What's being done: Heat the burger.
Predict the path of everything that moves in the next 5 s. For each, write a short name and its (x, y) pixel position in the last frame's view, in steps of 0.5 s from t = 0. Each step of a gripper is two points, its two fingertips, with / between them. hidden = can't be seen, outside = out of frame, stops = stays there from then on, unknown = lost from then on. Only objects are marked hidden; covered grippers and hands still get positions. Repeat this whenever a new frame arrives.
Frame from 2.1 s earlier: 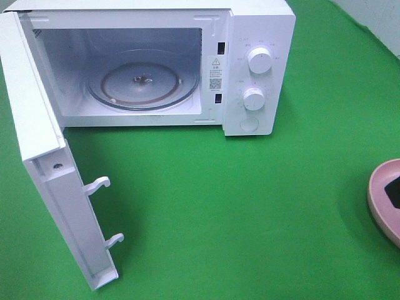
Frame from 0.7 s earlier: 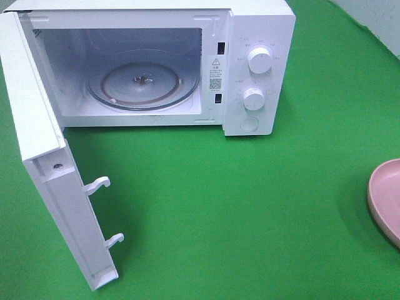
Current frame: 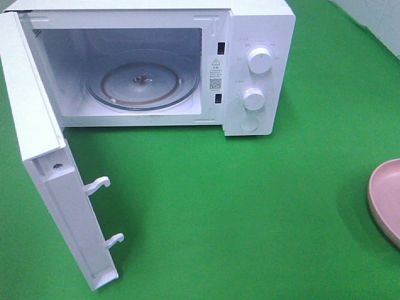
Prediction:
white microwave door: (50, 136) (50, 136) (50, 136) (50, 136) (50, 136) (50, 136) (50, 136) (95, 114) (123, 92) (127, 81) (127, 78)
left gripper: outside outside outside outside outside outside (30, 151)/(19, 114) (90, 138)/(76, 108) (152, 110)/(132, 86) (191, 85)/(167, 64) (210, 93)/(187, 71)

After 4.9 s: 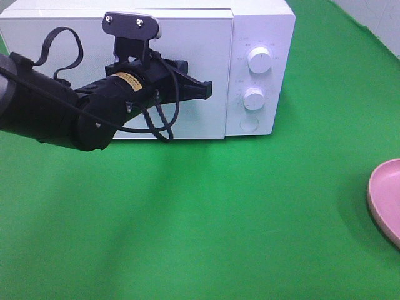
left gripper: (211, 89)/(187, 67) (203, 117)/(186, 90) (195, 145)/(184, 113) (170, 173)/(167, 136) (94, 195)/(102, 150) outside outside outside outside outside outside

